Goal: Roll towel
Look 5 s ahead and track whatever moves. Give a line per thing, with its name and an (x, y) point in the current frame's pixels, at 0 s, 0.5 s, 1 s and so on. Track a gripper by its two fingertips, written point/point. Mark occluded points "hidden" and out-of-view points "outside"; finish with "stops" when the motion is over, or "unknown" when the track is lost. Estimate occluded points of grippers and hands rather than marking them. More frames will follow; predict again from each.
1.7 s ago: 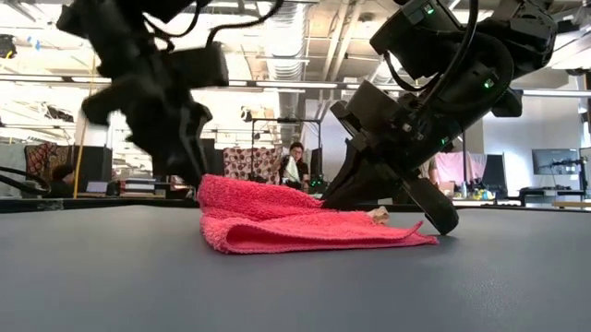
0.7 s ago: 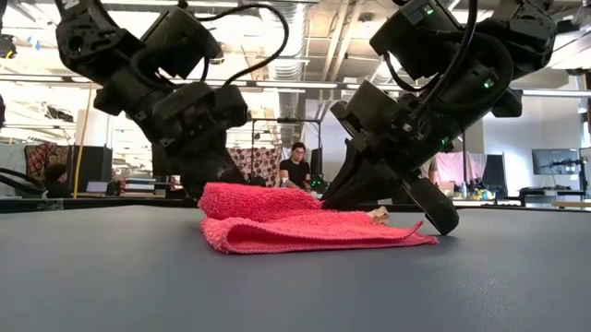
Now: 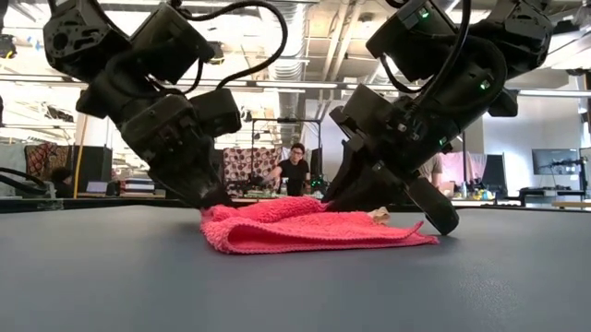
pink towel: (302, 227) (307, 225) (310, 224) (310, 224) (310, 224) (310, 227) (311, 230) (322, 223) (325, 219) (330, 218) (323, 216)
robot's left gripper: (234, 226)/(230, 222) (230, 241)/(226, 238) (229, 242)/(223, 239) (228, 243)/(221, 240) (227, 243)/(221, 241) (222, 247)/(215, 244) (209, 249)/(199, 240) (209, 246)/(204, 233) (240, 238)/(245, 225) (237, 251)/(238, 248) (235, 234)/(235, 234)
robot's right gripper: (339, 239)/(333, 230) (343, 164)/(335, 155) (324, 159)/(321, 178) (323, 164)/(317, 183) (321, 169)/(316, 186) (322, 201)/(316, 219) (323, 218)/(322, 219) (321, 210)/(319, 208) (323, 201)/(322, 199) (327, 199)/(326, 197) (333, 198)/(331, 195)

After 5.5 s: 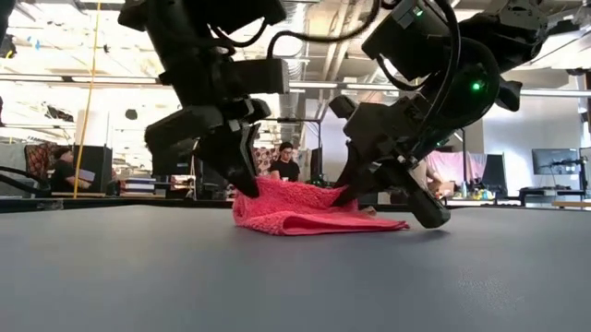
pink towel: (306, 209) (307, 218) (308, 217) (320, 208) (321, 208) (320, 209) (315, 216) (315, 215) (316, 213) (319, 216) (308, 217)
robot's left gripper: (239, 201)/(239, 201) (234, 232)/(234, 232) (230, 234)/(230, 234) (233, 235)/(233, 235) (235, 234)/(235, 234) (237, 234)/(237, 234) (242, 198)/(224, 203) (244, 175)/(246, 160) (270, 201)/(276, 178) (260, 235)/(267, 216) (257, 242)/(257, 242)
robot's right gripper: (336, 203)/(335, 200) (347, 221)/(345, 219) (359, 231)/(346, 216) (367, 151)/(354, 153) (347, 148)/(337, 178) (340, 168)/(337, 197) (347, 205)/(343, 217) (343, 213)/(341, 215) (343, 216)/(340, 217) (341, 217)/(339, 217) (338, 222)/(335, 220)

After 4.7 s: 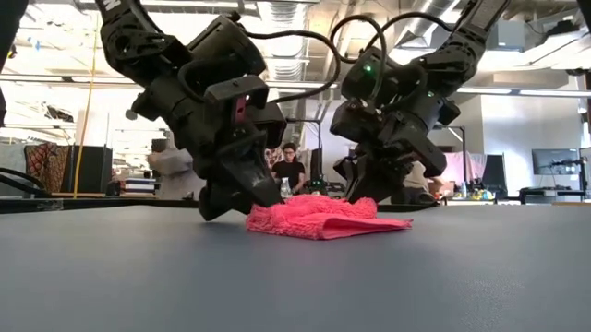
pink towel: (320, 219) (299, 216) (278, 206) (267, 208) (258, 202) (252, 201) (248, 201) (248, 201) (257, 202) (265, 203) (272, 204)
robot's left gripper: (257, 244)/(261, 235) (238, 233)/(238, 233) (217, 216)/(217, 216) (214, 208)/(214, 208) (199, 198)/(199, 198) (197, 191)/(197, 191) (179, 198)/(174, 204) (248, 151)/(251, 151) (257, 209)/(257, 209) (256, 209)/(256, 209) (259, 205)/(259, 205)
robot's right gripper: (341, 219)/(339, 219) (333, 219)/(331, 216) (311, 194)/(310, 192) (316, 227)/(314, 225) (307, 211)/(306, 209) (304, 224)/(303, 222) (302, 232)/(300, 230) (300, 232)/(298, 229) (300, 225)/(297, 219) (319, 173)/(314, 170) (280, 181)/(283, 188)

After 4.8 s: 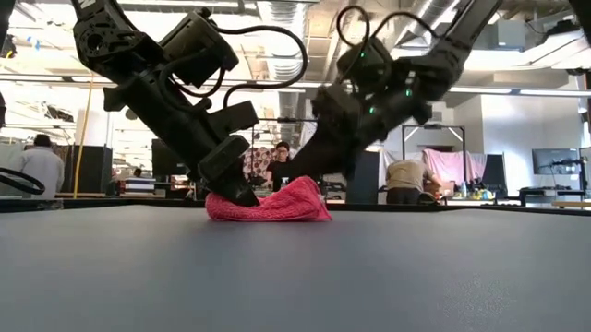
pink towel: (271, 204) (274, 205) (277, 206) (281, 206) (285, 203) (285, 203) (285, 204) (286, 204) (287, 205) (277, 192) (244, 173)
robot's left gripper: (256, 208)/(256, 208) (261, 205)/(261, 205) (252, 162)/(252, 162) (222, 208)/(222, 208) (247, 149)/(247, 149) (244, 203)/(244, 203) (253, 131)/(253, 131) (286, 145)/(288, 144) (294, 192)/(296, 197) (284, 219)/(286, 222) (264, 170)/(265, 169)
robot's right gripper: (292, 160)/(294, 170) (300, 214)/(302, 213) (307, 216)/(309, 214) (306, 207)/(309, 206) (302, 157)/(304, 157) (309, 206)/(310, 204) (317, 134)/(319, 135) (366, 127)/(367, 129) (385, 144)/(386, 145) (379, 137)/(380, 138) (385, 142)/(385, 143)

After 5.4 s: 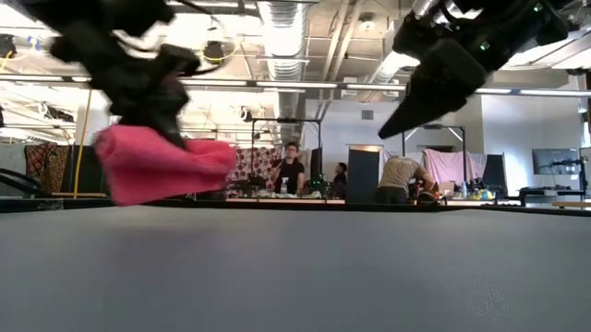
pink towel: (163, 165) (91, 173) (28, 193) (28, 204) (34, 202) (38, 201) (42, 200) (44, 199) (43, 199) (35, 199) (27, 199)
robot's left gripper: (198, 158)/(198, 157) (131, 152)/(132, 151) (29, 188)/(30, 187) (57, 202)/(58, 201) (32, 218)/(46, 213) (43, 197)/(54, 190) (60, 187)/(68, 183) (65, 190)/(72, 189) (83, 157)/(81, 152) (9, 194)/outside outside
robot's right gripper: (381, 134)/(381, 135) (350, 86)/(351, 90) (318, 78)/(320, 83) (274, 98)/(276, 103) (263, 100)/(265, 106) (264, 101)/(266, 107) (263, 99)/(265, 105) (263, 99)/(265, 105) (264, 99)/(265, 105) (264, 99)/(265, 104) (268, 107)/(269, 112)

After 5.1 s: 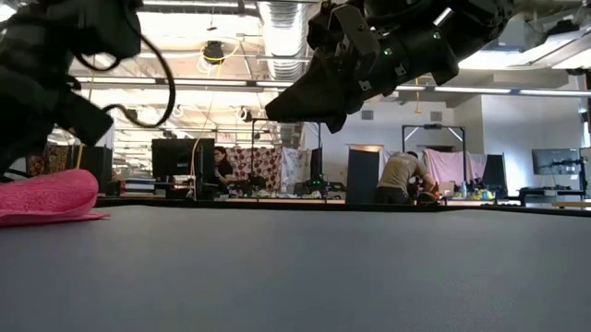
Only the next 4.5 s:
robot's left gripper: outside (38, 162)/(32, 155) (262, 34)/(262, 25) (203, 49)/(200, 38) (169, 52)/(163, 38) (161, 101)/(155, 90) (157, 99)/(149, 88) (152, 123)/(145, 114) (145, 141)/(138, 133) (145, 141)/(138, 133)
robot's right gripper: (268, 107)/(269, 113) (268, 106)/(269, 111) (298, 53)/(297, 60) (367, 68)/(366, 74) (407, 113)/(407, 119) (427, 131)/(425, 137) (455, 110)/(454, 115) (460, 89)/(458, 94) stops

